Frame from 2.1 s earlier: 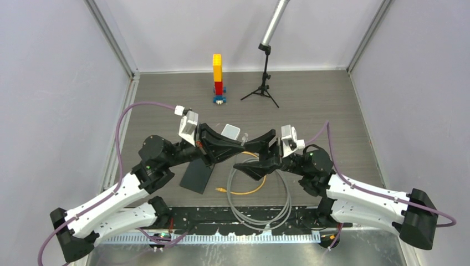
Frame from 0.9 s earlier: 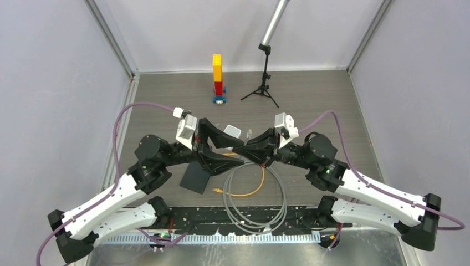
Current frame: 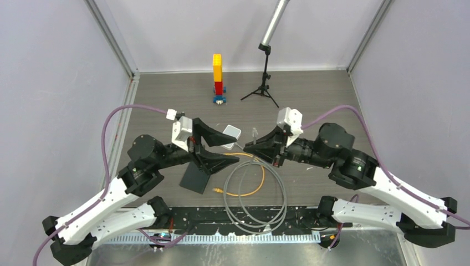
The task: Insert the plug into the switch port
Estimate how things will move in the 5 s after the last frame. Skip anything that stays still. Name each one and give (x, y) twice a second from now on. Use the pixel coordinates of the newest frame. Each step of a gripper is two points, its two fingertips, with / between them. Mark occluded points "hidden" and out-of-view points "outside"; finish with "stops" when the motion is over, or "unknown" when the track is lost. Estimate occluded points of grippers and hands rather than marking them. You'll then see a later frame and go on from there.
robot's left gripper: (237, 140)/(239, 157) (234, 141)/(236, 160) (236, 135)/(238, 155) (239, 142)/(240, 154) (241, 146)/(241, 147) (239, 147)/(239, 148) (236, 145)/(236, 146) (234, 142)/(234, 144) (234, 143)/(234, 144) (230, 133)/(230, 154) (191, 124)/(209, 134)
robot's right gripper: (244, 146)/(244, 146) (253, 159)/(253, 158) (236, 158)/(236, 158) (231, 158)/(231, 158) (228, 158)/(228, 158) (227, 165)/(227, 155) (230, 158)/(230, 148) (227, 153)/(227, 148) (227, 152)/(226, 147) (224, 149)/(224, 149) (241, 144)/(241, 144)

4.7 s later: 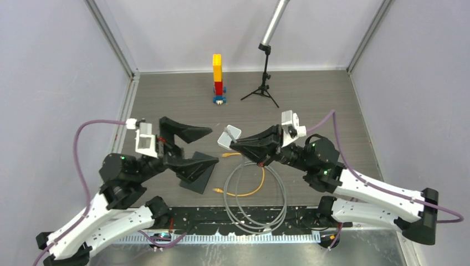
robot's left gripper: (214, 129)/(220, 156) (193, 137)/(215, 139) (179, 161)/(196, 156) (182, 164)/(196, 159) (184, 167)/(196, 162) stops
robot's right gripper: (231, 142)/(231, 142) (248, 159)/(248, 159) (232, 172)/(232, 172) (229, 174)/(229, 174) (227, 175)/(227, 175) stops

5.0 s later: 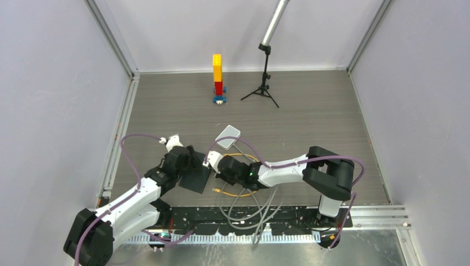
black network switch: (196, 172) (195, 170) (198, 166) (201, 162) (199, 164) (197, 165) (197, 161) (199, 157) (202, 163) (202, 169) (202, 172)
robot's left gripper: (186, 165)/(199, 161) (187, 163)/(199, 160) (190, 159)/(203, 157) (194, 156)/(206, 155) (190, 159)/(204, 156) (190, 155)/(202, 150) (193, 150)/(203, 147) (195, 145)/(204, 143) (196, 153)/(204, 151) (195, 159)/(204, 157) (196, 158)/(205, 156)
robot's right gripper: (225, 172)/(225, 172) (223, 169)/(223, 169) (224, 167)/(224, 167) (227, 162)/(227, 162) (225, 163)/(225, 163) (223, 165)/(223, 165) (224, 162)/(224, 162) (224, 158)/(224, 158) (228, 162)/(228, 162) (228, 168)/(228, 168) (229, 169)/(229, 169)

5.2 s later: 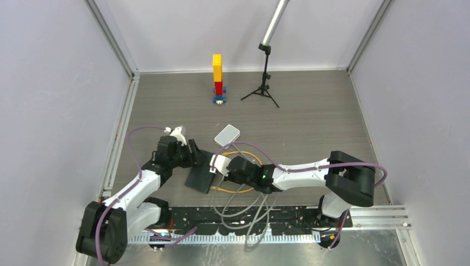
grey coiled network cable with plug: (244, 201) (241, 204) (243, 203) (244, 202) (244, 200) (246, 199) (251, 196) stops
black network switch: (203, 172) (209, 171) (212, 170) (213, 169) (214, 169) (213, 167) (215, 167) (219, 169) (217, 171) (216, 170) (216, 166)
robot's left gripper: (198, 159)/(206, 157) (206, 158)/(215, 157) (211, 157)/(219, 156) (213, 155)/(221, 155) (211, 156)/(219, 157) (212, 155)/(220, 156) (212, 154)/(220, 156) (213, 158)/(223, 160) (212, 158)/(223, 159) (216, 156)/(225, 157) (214, 153)/(223, 155)
robot's right gripper: (229, 170)/(229, 170) (236, 170)/(236, 170) (239, 173)/(239, 173) (240, 173)/(240, 173) (240, 170)/(240, 170) (240, 168)/(240, 168) (242, 165)/(242, 165) (246, 166)/(246, 166) (242, 170)/(242, 170) (243, 172)/(243, 172) (242, 166)/(242, 165)

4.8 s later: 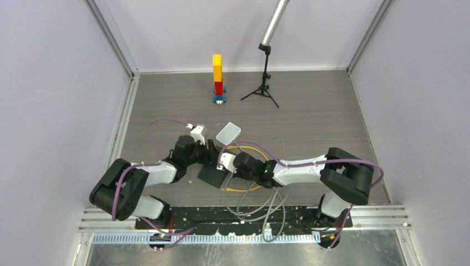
grey coiled network cable with plug: (253, 198) (252, 195) (252, 194) (253, 200) (254, 202) (253, 204) (249, 205) (247, 205) (247, 205) (243, 200) (237, 194)
black network switch: (216, 167) (216, 164) (217, 165) (216, 170) (218, 176) (217, 178) (215, 176) (214, 174) (213, 170) (204, 168) (197, 163)
robot's left gripper: (214, 154)/(223, 156) (215, 151)/(224, 152) (213, 152)/(223, 154) (207, 157)/(219, 159) (202, 159)/(216, 161) (212, 158)/(225, 165) (210, 169)/(226, 177) (212, 172)/(227, 181) (207, 169)/(223, 175) (204, 161)/(220, 167) (187, 163)/(204, 164)
robot's right gripper: (242, 167)/(242, 167) (242, 162)/(242, 162) (243, 163)/(243, 163) (241, 166)/(241, 165) (247, 174)/(247, 174) (243, 173)/(243, 173) (242, 174)/(242, 174) (238, 172)/(238, 172) (240, 173)/(240, 173) (235, 172)/(235, 172) (218, 158)/(220, 156)

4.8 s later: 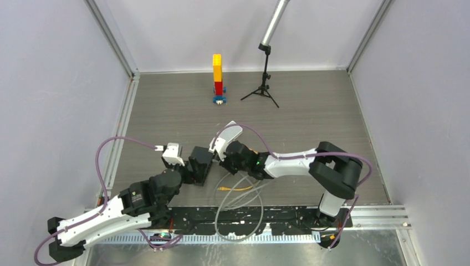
grey coiled network cable with plug: (239, 197) (234, 189) (233, 186) (233, 185) (232, 185) (226, 185) (224, 185) (223, 185) (220, 185) (218, 186) (223, 186)
short yellow network cable: (243, 168) (243, 168) (243, 168) (243, 168) (243, 169) (239, 167) (238, 168) (238, 168) (236, 169) (236, 168) (258, 147)
robot's left gripper: (190, 161)/(206, 163) (183, 163)/(201, 163) (184, 164)/(204, 165) (187, 162)/(206, 163) (185, 161)/(203, 163) (183, 162)/(202, 163) (182, 162)/(201, 163) (180, 161)/(199, 162) stops
robot's right gripper: (223, 163)/(223, 163) (214, 156)/(219, 146) (234, 142)/(244, 134) (254, 139)/(262, 134) (245, 154)/(252, 148) (251, 151)/(251, 151) (268, 155)/(268, 155) (264, 166)/(273, 162) (257, 161)/(265, 160) (258, 161)/(258, 161) (284, 145)/(284, 145)

